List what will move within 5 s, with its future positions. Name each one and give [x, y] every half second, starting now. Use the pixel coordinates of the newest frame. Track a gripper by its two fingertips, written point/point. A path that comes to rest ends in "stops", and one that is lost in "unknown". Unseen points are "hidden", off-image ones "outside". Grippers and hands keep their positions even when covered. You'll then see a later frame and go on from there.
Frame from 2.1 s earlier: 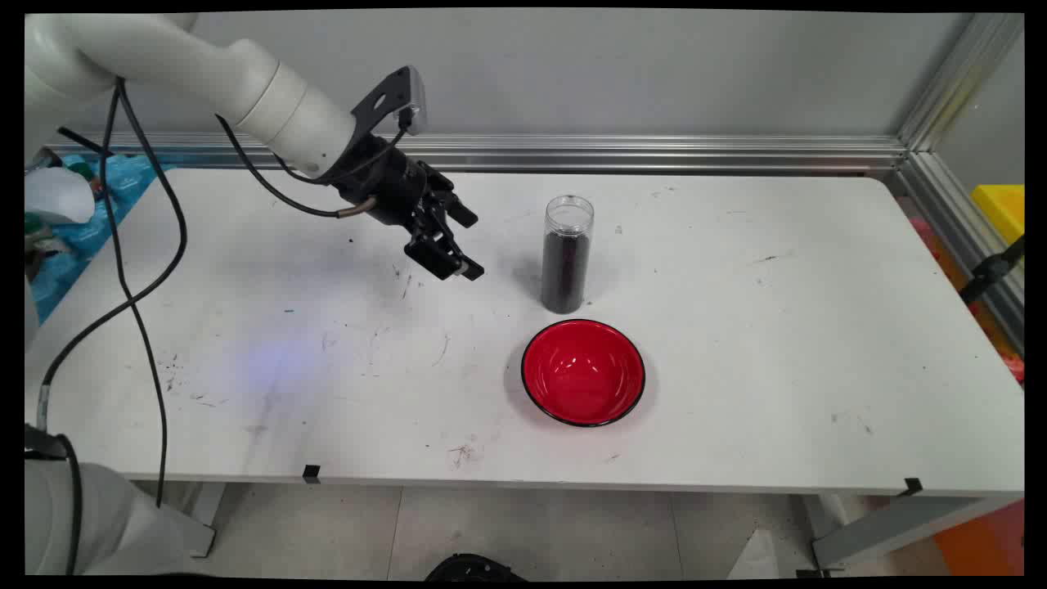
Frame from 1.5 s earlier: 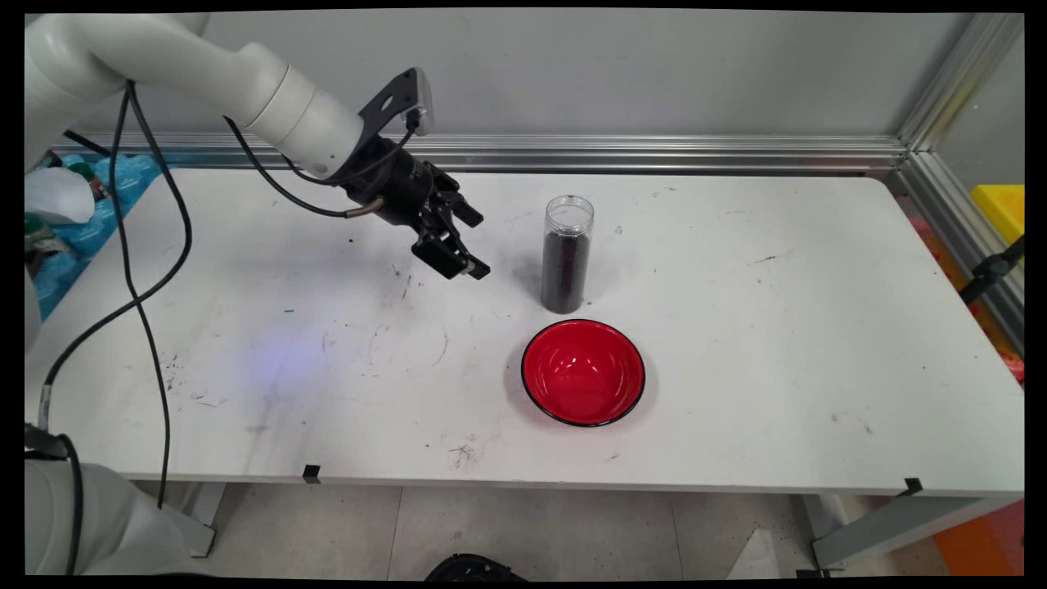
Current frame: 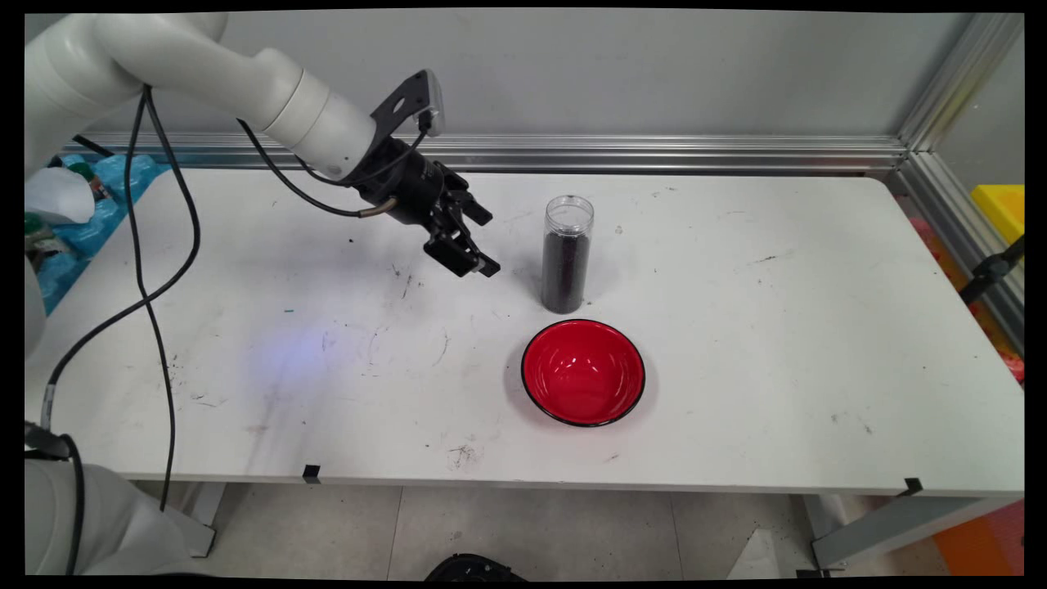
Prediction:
black robot gripper: [497, 268]/[489, 219] [499, 269]/[491, 220] [501, 273]/[492, 223] [507, 278]/[499, 229] [516, 281]/[506, 232] [528, 285]/[518, 237] [540, 290]/[530, 242] [552, 295]/[542, 249] [560, 299]/[551, 257] [565, 295]/[557, 254] [570, 290]/[562, 251]

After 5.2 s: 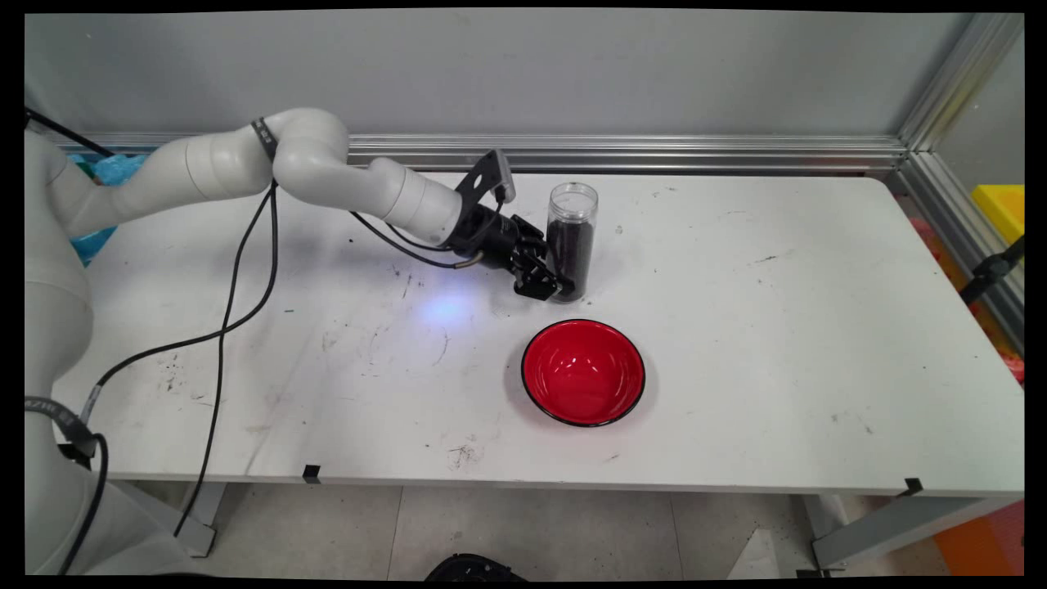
clear bottle with dark grains: [569, 244] [578, 221] [585, 206] [585, 203] [584, 214] [585, 225] [587, 234] [588, 241] stops
black robot gripper: [573, 288]/[564, 250] [581, 270]/[573, 232] [583, 256]/[578, 217] [576, 253]/[578, 209] [569, 257]/[581, 206] [568, 260]/[585, 209] [569, 261]/[590, 213] [571, 262]/[596, 217] [575, 262]/[604, 222] [579, 257]/[610, 221] [583, 250]/[614, 216]

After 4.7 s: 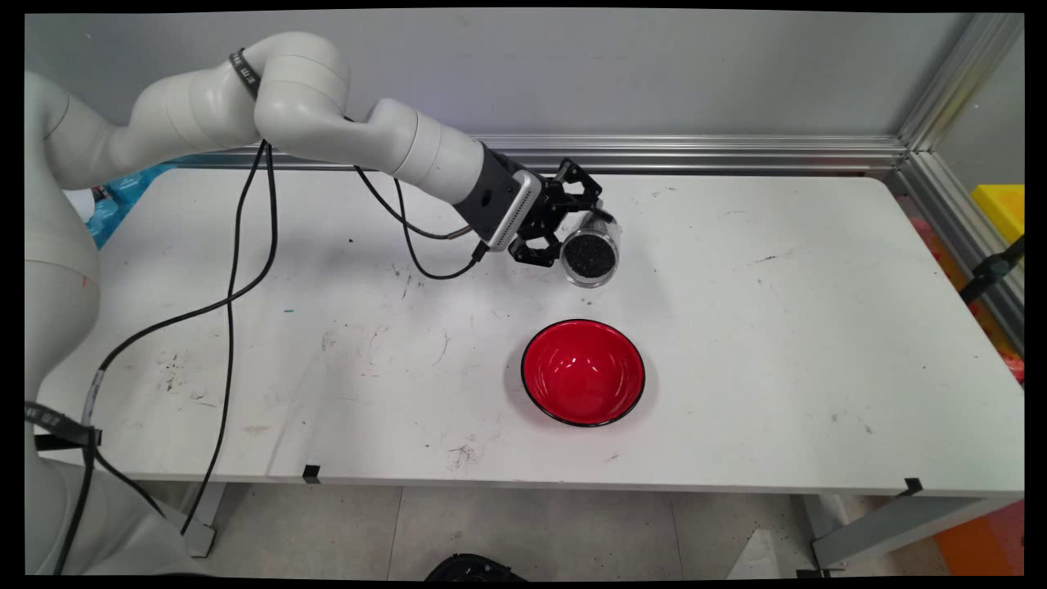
clear bottle with dark grains: [592, 249] [594, 246] [600, 248] [603, 252] [600, 257] [596, 266] [599, 270] [605, 271] [611, 273] stops
black robot gripper: [581, 254]/[612, 219] [585, 247]/[616, 213] [595, 244]/[624, 213] [601, 243]/[628, 215] [602, 242]/[627, 218] [603, 243]/[627, 225] [608, 244]/[630, 228] [615, 244]/[635, 229] [622, 244]/[641, 231] [628, 245]/[646, 234] [630, 247]/[648, 236]

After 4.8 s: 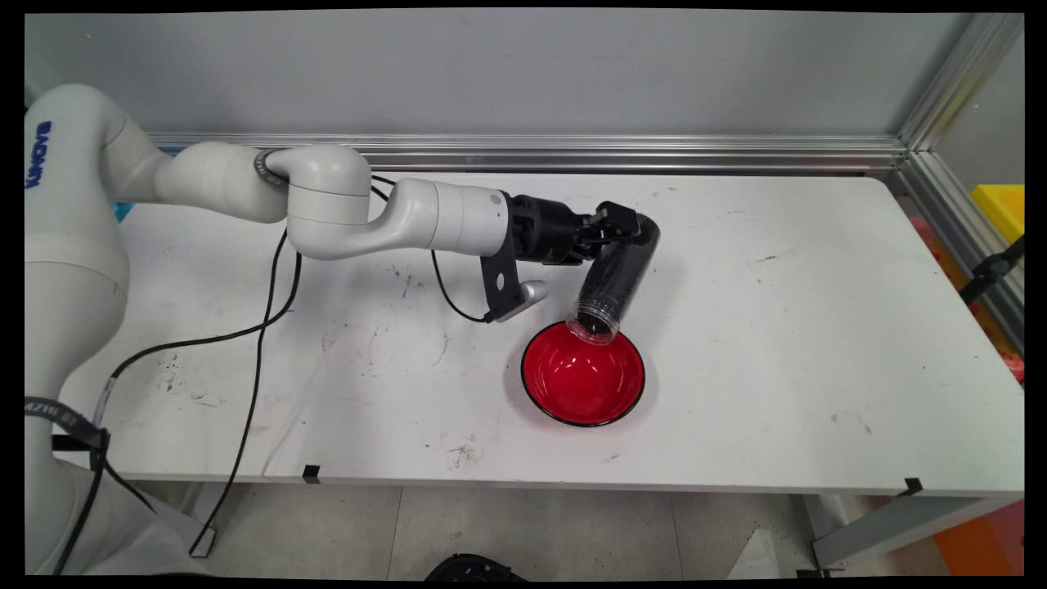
black robot gripper: [630, 247]/[648, 236] [631, 247]/[649, 237] [631, 244]/[649, 234] [634, 238]/[652, 229] [640, 234]/[658, 224] [647, 234]/[664, 226] [651, 239]/[667, 232] [654, 243]/[670, 238] [656, 245]/[672, 242] stops

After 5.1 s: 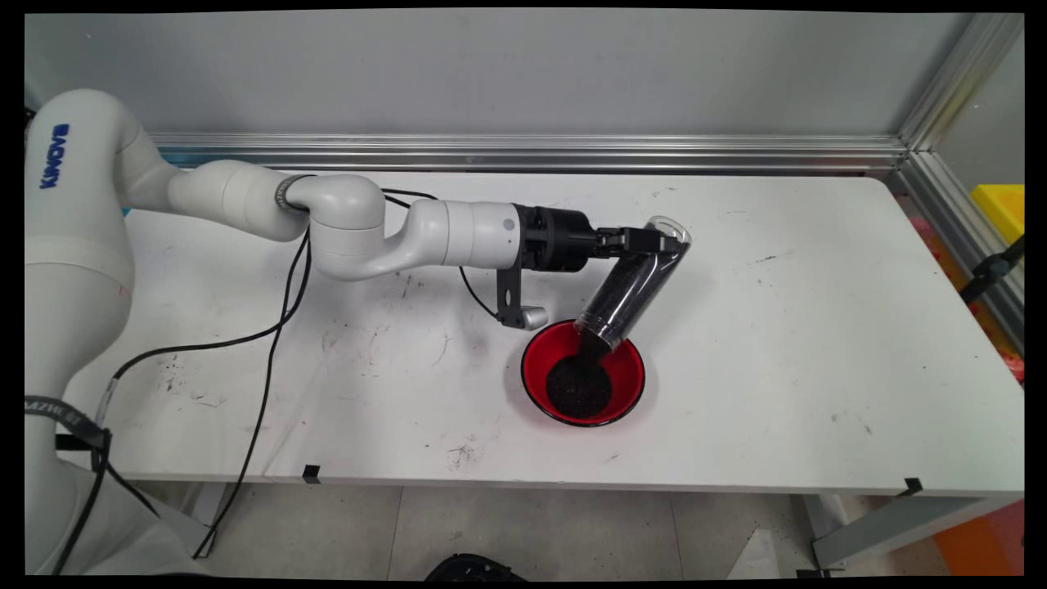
clear bottle with dark grains: [635, 285] [639, 286] [640, 286] [636, 284] [630, 280] [623, 273] [616, 266] [613, 252] [611, 232] [609, 208] [604, 194]
black robot gripper: [664, 242]/[681, 244] [669, 243]/[685, 246] [670, 244]/[686, 246] [663, 244]/[678, 240] [648, 246]/[665, 233] [629, 251]/[651, 228] [611, 257]/[637, 223] [600, 258]/[624, 219] [594, 257]/[611, 215] [592, 253]/[599, 209] [596, 246]/[593, 206]

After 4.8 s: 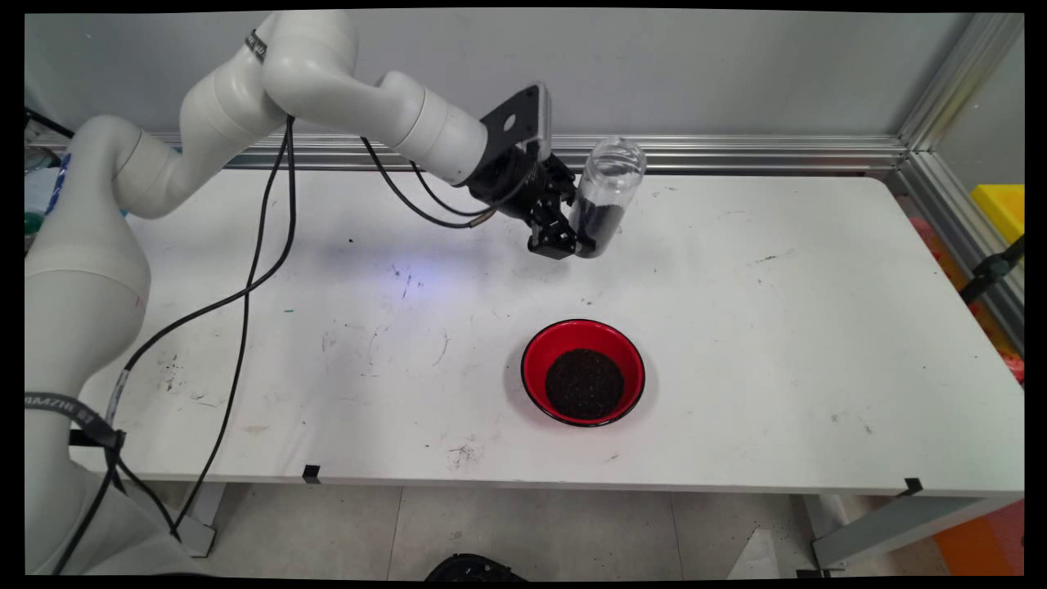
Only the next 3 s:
clear bottle with dark grains: [607, 196] [601, 192] [595, 208] [589, 226] [586, 234] [584, 241] [582, 247]
black robot gripper: [594, 247]/[594, 206] [598, 246]/[591, 206] [593, 260]/[586, 221] [588, 275]/[581, 236] [586, 282]/[578, 243] [584, 288]/[576, 249] [582, 293]/[574, 254]

